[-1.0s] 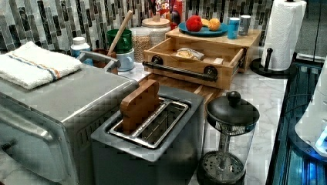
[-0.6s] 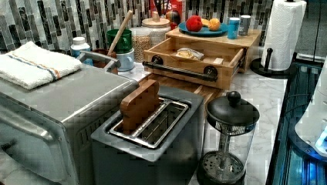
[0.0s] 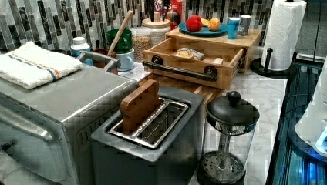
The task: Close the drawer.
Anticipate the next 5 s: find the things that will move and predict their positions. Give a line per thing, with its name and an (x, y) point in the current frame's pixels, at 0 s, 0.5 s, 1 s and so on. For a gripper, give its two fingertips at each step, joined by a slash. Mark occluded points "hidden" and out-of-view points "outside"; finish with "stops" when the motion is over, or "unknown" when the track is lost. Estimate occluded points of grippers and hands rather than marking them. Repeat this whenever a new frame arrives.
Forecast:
wooden drawer with black handle: (193, 61) (193, 61) (193, 61) (193, 61) (193, 61) (193, 61) (194, 61) (197, 59) (201, 56) (206, 52) (208, 51)
black robot gripper: (152, 21)/(165, 18) (157, 37)/(179, 32) (160, 47)/(171, 43) (162, 60)/(166, 58) (165, 78)/(167, 77) (169, 86)/(171, 85) (174, 85)/(176, 84) (177, 82)/(179, 81) (180, 76)/(182, 75) (185, 69)/(187, 68) (188, 64)/(190, 63)

